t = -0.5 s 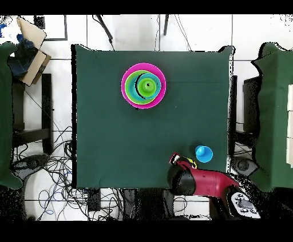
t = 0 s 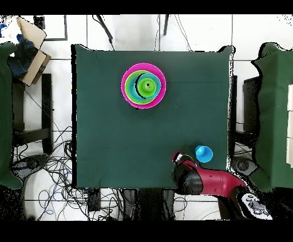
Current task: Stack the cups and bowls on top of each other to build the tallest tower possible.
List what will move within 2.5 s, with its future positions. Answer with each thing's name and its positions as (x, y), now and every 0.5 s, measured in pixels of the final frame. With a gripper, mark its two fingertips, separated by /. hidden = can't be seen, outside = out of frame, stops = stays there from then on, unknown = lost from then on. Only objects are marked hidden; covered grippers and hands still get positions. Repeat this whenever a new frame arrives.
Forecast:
yellow cup: hidden (186, 156) (184, 153) (185, 147) (188, 138) (191, 134)
gripper: (180, 151)/(187, 155) (174, 148)/(179, 150) (174, 148)/(174, 148) (170, 150)/(170, 150) (175, 149)/(176, 150) (192, 142)/(199, 147)

